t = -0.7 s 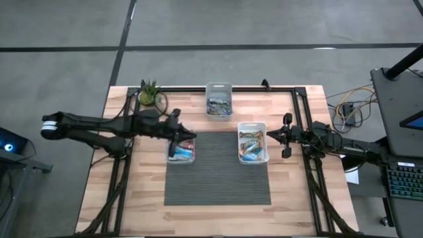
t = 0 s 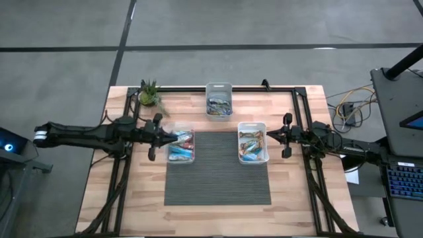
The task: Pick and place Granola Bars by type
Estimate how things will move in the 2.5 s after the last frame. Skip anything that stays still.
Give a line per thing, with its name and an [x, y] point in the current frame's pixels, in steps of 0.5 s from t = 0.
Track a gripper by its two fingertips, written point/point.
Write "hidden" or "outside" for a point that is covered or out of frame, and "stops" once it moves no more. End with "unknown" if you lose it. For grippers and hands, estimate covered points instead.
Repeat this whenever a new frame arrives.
robot's left gripper: [176, 136]/[176, 136] [169, 138]/[169, 138] [168, 141]/[168, 141] stops

